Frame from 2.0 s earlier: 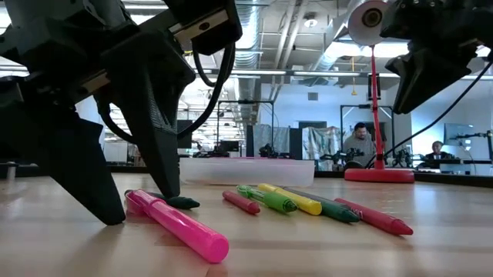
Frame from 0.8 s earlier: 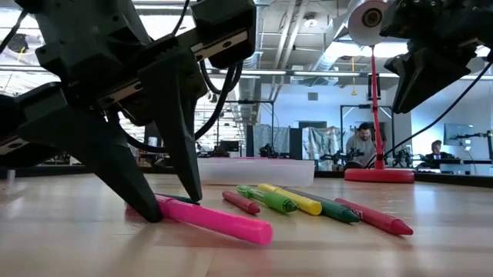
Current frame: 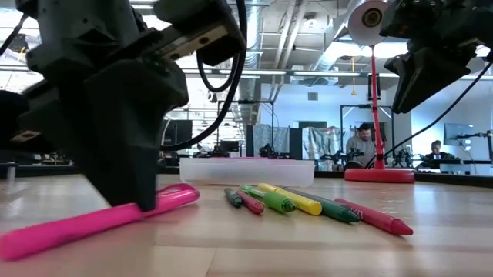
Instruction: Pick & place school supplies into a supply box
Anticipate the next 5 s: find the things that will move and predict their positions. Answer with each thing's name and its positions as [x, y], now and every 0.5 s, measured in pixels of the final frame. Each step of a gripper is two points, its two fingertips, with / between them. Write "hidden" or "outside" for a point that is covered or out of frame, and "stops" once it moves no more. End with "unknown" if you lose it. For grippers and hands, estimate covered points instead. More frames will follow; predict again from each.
pink highlighter: [102, 220] [77, 207] [73, 205] [70, 203] [70, 204] [85, 199] [105, 196] [126, 184] [160, 169] [203, 153] [237, 141]
robot's left gripper: [112, 246]/[119, 244] [49, 248]/[54, 249] [75, 236]/[77, 237] [72, 236]/[72, 239] [91, 232]/[95, 236] [99, 222]/[101, 224] [125, 210]/[128, 210] [143, 187]/[145, 188] [177, 146]/[179, 146] [217, 134]/[218, 135] [237, 142]/[238, 143]
robot's right gripper: [401, 111]/[395, 112] [401, 111]/[395, 112] [401, 111]/[396, 112] [400, 111]/[395, 112] [397, 109]/[392, 110] [395, 108]/[390, 108] [392, 104]/[388, 106] [401, 101]/[396, 103] [399, 101]/[394, 103] [397, 100]/[392, 102] [388, 97]/[387, 100]

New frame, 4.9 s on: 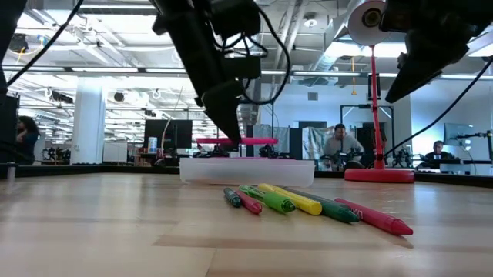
yellow highlighter: [290, 199] [290, 199] [290, 199] [290, 199] [290, 199] [290, 199] [290, 199] [294, 199] [311, 200] [317, 198] [317, 198]
thick green crayon: [331, 209] [331, 209] [331, 209] [331, 209] [331, 209] [331, 209] [331, 209] [334, 209] [346, 209] stops
gray pen: [314, 199] [314, 199] [314, 199] [314, 199] [314, 199] [314, 199] [314, 199] [321, 199] [349, 200] [360, 201] [360, 201]
large red crayon: [374, 217] [374, 217] [374, 217] [374, 217] [374, 217] [374, 217] [374, 217] [381, 217] [418, 218] [458, 218] [471, 214]
robot's left gripper: [238, 141]/[238, 142] [235, 147]/[238, 148] [229, 111]/[232, 107] [175, 127]/[179, 124] [134, 136]/[138, 129] [121, 132]/[126, 124] [125, 130]/[132, 123] [121, 131]/[127, 124] [117, 133]/[123, 127] [115, 134]/[121, 129] [115, 135]/[120, 130]
robot's right gripper: [390, 98]/[388, 101] [372, 83]/[372, 88] [361, 84]/[360, 89] [337, 129]/[332, 131] [292, 148]/[286, 149] [269, 153]/[262, 154] [257, 150]/[252, 150] [263, 188]/[257, 187] [292, 198]/[288, 197] [307, 168]/[302, 167] [345, 168]/[331, 168]

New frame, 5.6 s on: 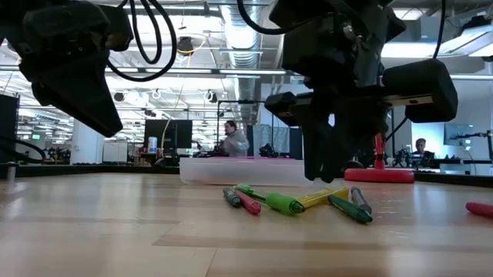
yellow highlighter: [317, 198] [314, 195] [310, 192] [294, 165] [271, 131] [258, 116] [251, 112] hidden hidden hidden hidden
gray pen: [360, 201] [371, 202] [382, 202] stops
robot's left gripper: [116, 135]/[121, 131] [116, 135]/[122, 131] [123, 131]/[129, 127] [124, 130]/[130, 126] [129, 126]/[136, 124] [133, 126]/[141, 124] [133, 126]/[141, 124] [133, 126]/[141, 124] [145, 133]/[157, 123] [199, 121]/[214, 103] [216, 176]/[237, 160]
robot's right gripper: [325, 180]/[312, 179] [335, 188]/[321, 186] [333, 201]/[324, 199] [309, 185]/[308, 185] [269, 121]/[269, 121] [262, 117]/[262, 118] [255, 116]/[255, 116] [255, 116]/[255, 116] [315, 144]/[313, 144] [333, 135]/[328, 135] [377, 83]/[372, 87]

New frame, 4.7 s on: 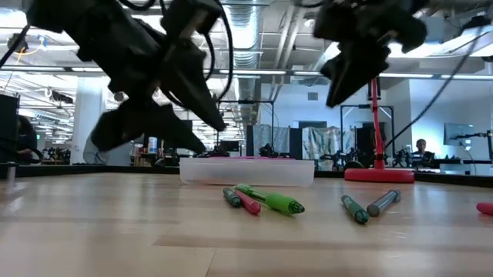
dark green crayon: [232, 197] [231, 197] [231, 197] [230, 197] [230, 197] [214, 198] [182, 196] [146, 195] [111, 193] hidden hidden
light green click pen: [270, 199] [270, 199] [270, 199] [278, 203] [296, 203] stops
robot's left gripper: [210, 147]/[227, 128] [221, 178]/[244, 166] [215, 182]/[238, 173] [216, 187]/[239, 178] [214, 199]/[238, 192] [191, 204]/[212, 200] [184, 201]/[189, 201] [136, 203]/[136, 205] [140, 202]/[139, 204] [202, 158]/[202, 158] [247, 133]/[247, 134]
robot's right gripper: [333, 105]/[329, 108] [401, 52]/[394, 58] [422, 18]/[415, 27] [423, 23]/[415, 30] [424, 26]/[417, 34] [424, 27]/[417, 34] [421, 28]/[415, 35] [421, 28]/[415, 35] [415, 32]/[410, 39] [411, 40]/[406, 46] [401, 43]/[397, 49]

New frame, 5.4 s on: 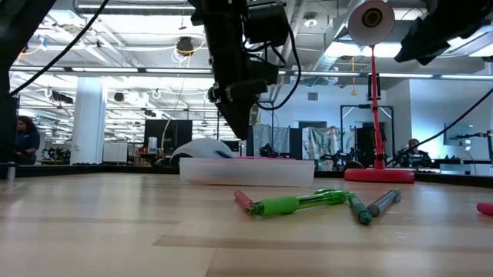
light green click pen: [300, 202] [300, 202] [300, 202] [300, 202] [300, 202] [300, 202] [288, 202] [280, 202] stops
thick green crayon: [360, 209] [360, 209] [360, 209] [360, 209] [360, 209] [337, 208] [312, 204] [297, 202] stops
gray pen: [384, 202] [384, 202] [384, 202] [384, 202] [384, 202] [370, 202] [376, 198] [368, 178] [340, 132] [290, 115] [255, 144]
robot's left gripper: [240, 137]/[243, 138] [237, 132]/[242, 132] [240, 93]/[248, 92] [225, 74]/[237, 71] [219, 68]/[232, 66] [216, 68]/[229, 66] [206, 69]/[218, 67] [198, 65]/[210, 64] [198, 64]/[211, 62] [176, 66]/[190, 66] [150, 56]/[164, 57]
robot's right gripper: [402, 53]/[396, 59] [405, 101]/[394, 103] [406, 151]/[390, 149] [411, 178]/[394, 174] [402, 175]/[386, 172] [406, 215]/[390, 211] [402, 211]/[399, 210] [427, 187]/[425, 187] [395, 141]/[395, 141] [320, 122]/[320, 122] [286, 144]/[286, 144]

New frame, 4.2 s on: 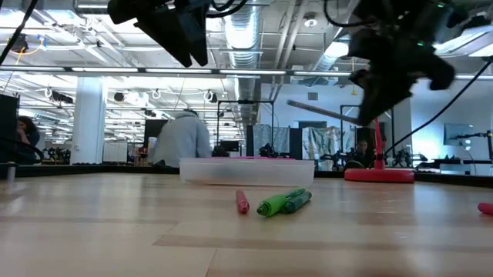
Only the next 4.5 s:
gray pen: [328, 113] [272, 123] [247, 157] [236, 181] stops
robot's left gripper: [191, 65]/[204, 64] [167, 63]/[181, 63] [139, 52]/[153, 53] [130, 64]/[146, 65] [175, 90]/[197, 79] [189, 132]/[224, 116] [218, 161]/[261, 142] [218, 197]/[264, 180] [199, 208]/[246, 198] [179, 196]/[222, 194]
robot's right gripper: [361, 124]/[361, 124] [297, 125]/[297, 125] [284, 157]/[284, 157] [276, 153]/[274, 152] [279, 87]/[275, 92] [323, 39]/[313, 44] [373, 49]/[366, 51] [436, 63]/[425, 69] [462, 72]/[448, 79] [447, 69]/[435, 75]

